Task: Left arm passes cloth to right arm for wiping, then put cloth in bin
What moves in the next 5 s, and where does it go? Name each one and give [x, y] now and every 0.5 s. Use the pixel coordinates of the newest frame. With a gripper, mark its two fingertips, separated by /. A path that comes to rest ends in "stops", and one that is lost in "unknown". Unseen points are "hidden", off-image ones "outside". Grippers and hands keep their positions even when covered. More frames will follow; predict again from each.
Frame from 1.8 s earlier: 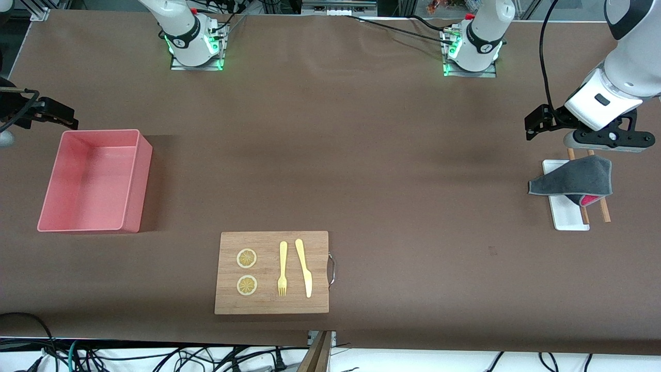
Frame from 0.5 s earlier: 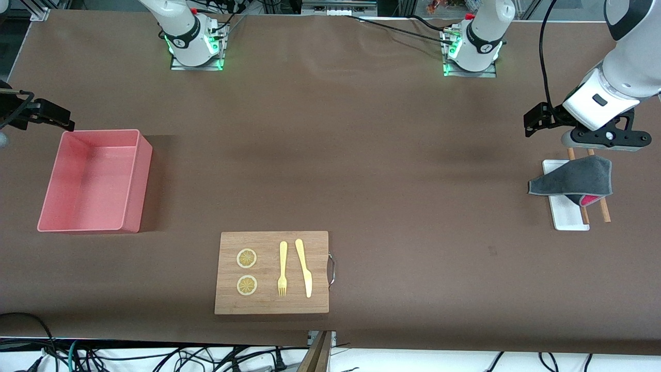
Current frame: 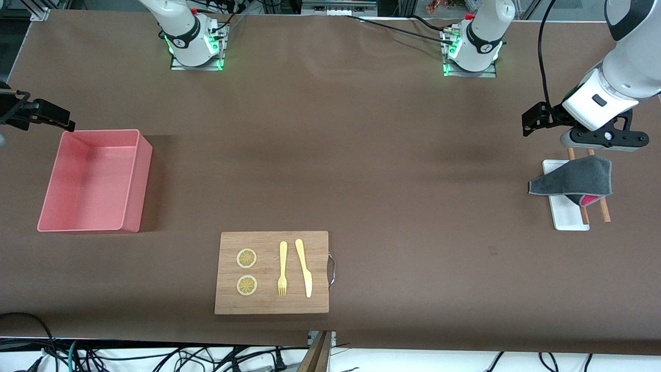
grey and pink cloth: [576, 180] [576, 180] [576, 180] [576, 180] [576, 180] [576, 180] [576, 180] [577, 181] [588, 193] [523, 173] [447, 159]
robot's left gripper: [525, 132]/[565, 135] [527, 133]/[566, 136] [574, 132]/[612, 146] [609, 161]/[642, 182] [602, 178]/[620, 192] [606, 184]/[621, 196] [602, 187]/[612, 195] [609, 192]/[610, 193] [619, 171]/[619, 171] [574, 140]/[575, 141] [472, 123]/[472, 124]
robot's right gripper: [29, 126]/[71, 128] [30, 127]/[72, 128] [31, 127]/[72, 128] [31, 127]/[72, 129] [33, 128]/[74, 129] [33, 128]/[74, 129] [33, 128]/[74, 129] [33, 128]/[74, 129] [33, 129]/[74, 130] [42, 140]/[81, 142] [76, 161]/[109, 163]

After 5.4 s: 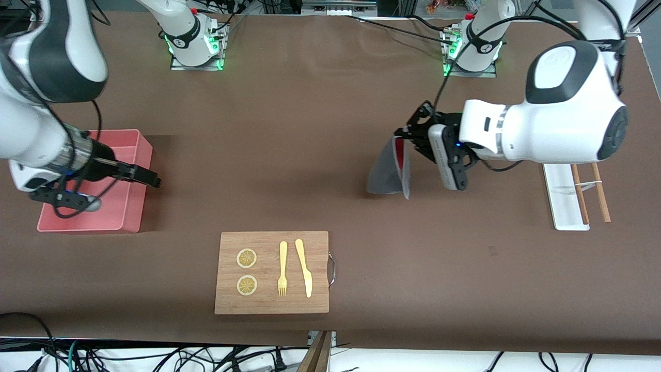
grey and pink cloth: [390, 170] [355, 165] [319, 160] [303, 158] [303, 157] [304, 156] [304, 154] [303, 155] [299, 167] [298, 184] [288, 179]
robot's left gripper: [399, 132]/[399, 133] [322, 128]/[322, 129] [294, 118]/[294, 119] [293, 119]/[293, 119] [293, 119]/[293, 120] [293, 120]/[293, 121] [293, 121]/[294, 122] [294, 122]/[294, 123] [294, 114]/[298, 132] [311, 108]/[320, 149] [402, 115]/[410, 155]
robot's right gripper: [124, 177]/[156, 183] [183, 185]/[211, 199] [216, 196]/[240, 213] [242, 190]/[264, 207] [266, 183]/[286, 200] [274, 167]/[296, 184] [285, 158]/[297, 168] [289, 162]/[289, 162] [281, 166]/[281, 166] [272, 168]/[273, 169] [276, 170]/[277, 171]

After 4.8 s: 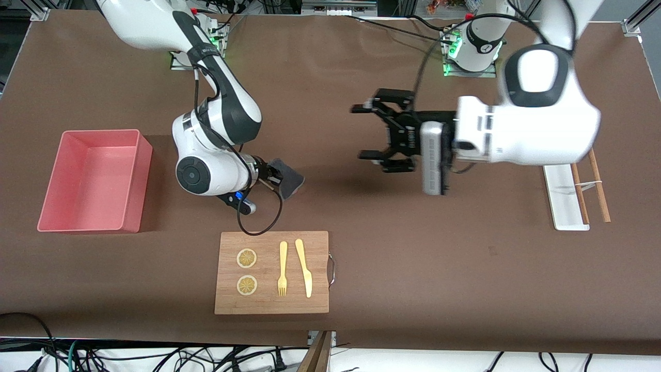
grey and pink cloth: [286, 178] [290, 180] [280, 181] [269, 182] [253, 184] [217, 184] [212, 181] [230, 182] [251, 187] [281, 185] [278, 180]
robot's left gripper: [352, 110]/[359, 151] [451, 124]/[468, 160] [495, 140]/[523, 171] [549, 167]/[583, 195] [546, 170]/[584, 193] [520, 143]/[558, 154] [511, 140]/[549, 149] [513, 139]/[552, 147] [519, 143]/[559, 149] stops
robot's right gripper: [274, 169]/[275, 169] [284, 173]/[285, 173] [310, 176]/[310, 176] [275, 181]/[276, 182] [219, 182]/[220, 182] [179, 183]/[179, 183] [182, 175]/[183, 175] [216, 174]/[217, 175] [256, 180]/[257, 180] [293, 180]/[294, 180] [303, 174]/[303, 174]

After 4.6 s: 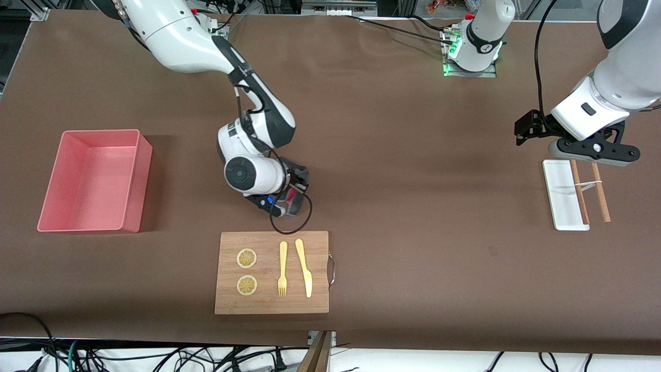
grey and pink cloth: [285, 185] [277, 180] [270, 175] [242, 177] [211, 178] [158, 159] [101, 137] [71, 138] [86, 151] [100, 165] [105, 168]
robot's right gripper: [299, 179]/[299, 179] [299, 173]/[300, 174] [259, 168]/[260, 168] [216, 175]/[216, 175] [184, 179]/[184, 179] [144, 154]/[145, 154] [64, 128]/[65, 128] [41, 127]/[42, 127] [63, 141]/[64, 141] [75, 162]/[76, 162] [85, 173]/[86, 173]

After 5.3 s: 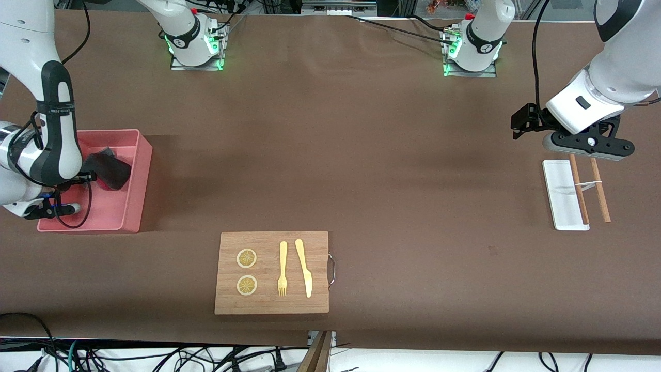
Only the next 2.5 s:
grey and pink cloth: [107, 169] [107, 177] [106, 183] stops
robot's right gripper: [83, 178]/[93, 177] [47, 181]/[80, 178] [45, 163]/[80, 154] [56, 137]/[94, 129] [21, 116]/[65, 112] [21, 99]/[65, 96]

